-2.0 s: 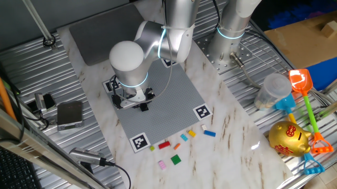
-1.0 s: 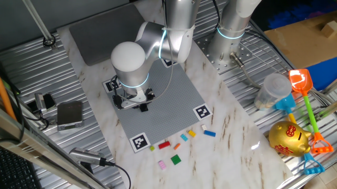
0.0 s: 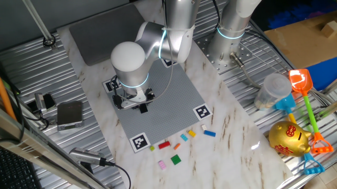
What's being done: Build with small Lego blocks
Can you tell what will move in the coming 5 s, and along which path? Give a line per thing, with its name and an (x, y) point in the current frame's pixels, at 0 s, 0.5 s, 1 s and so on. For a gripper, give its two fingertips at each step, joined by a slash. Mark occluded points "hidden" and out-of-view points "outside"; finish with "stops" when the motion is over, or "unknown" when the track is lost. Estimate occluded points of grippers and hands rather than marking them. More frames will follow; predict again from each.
gripper: (147, 104)/(139, 108) (147, 104)/(139, 108) (147, 104)/(139, 108) (147, 105)/(139, 108) (147, 106)/(143, 108) (148, 108)/(144, 110) (148, 111)/(146, 112) (150, 116)/(150, 116) stops

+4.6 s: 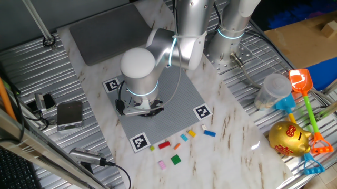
gripper: (151, 116)/(151, 116) (151, 117)/(151, 117) (152, 122)/(152, 122) (151, 118)/(151, 118) (149, 113)/(149, 113) (148, 113)/(148, 113) (149, 113)/(149, 113) (149, 113)/(149, 113) (149, 113)/(149, 113) (147, 112)/(147, 112) (143, 103)/(143, 103)

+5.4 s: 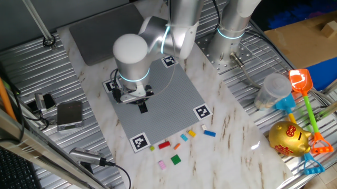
gripper: (139, 104)/(139, 104) (138, 106)/(138, 106) (139, 110)/(139, 110) (140, 110)/(140, 110) (141, 110)/(141, 110) (141, 111)/(141, 111) (141, 112)/(141, 112) (143, 111)/(143, 111) (145, 111)/(145, 111) (144, 109)/(144, 109) (140, 105)/(140, 105)

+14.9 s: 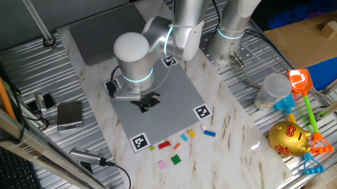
gripper: (148, 108)/(148, 108) (165, 116)/(165, 116) (180, 123)/(180, 123) (183, 124)/(183, 124) (185, 127)/(185, 127) (187, 128)/(184, 127) (191, 130)/(183, 125) (196, 134)/(179, 124) stops

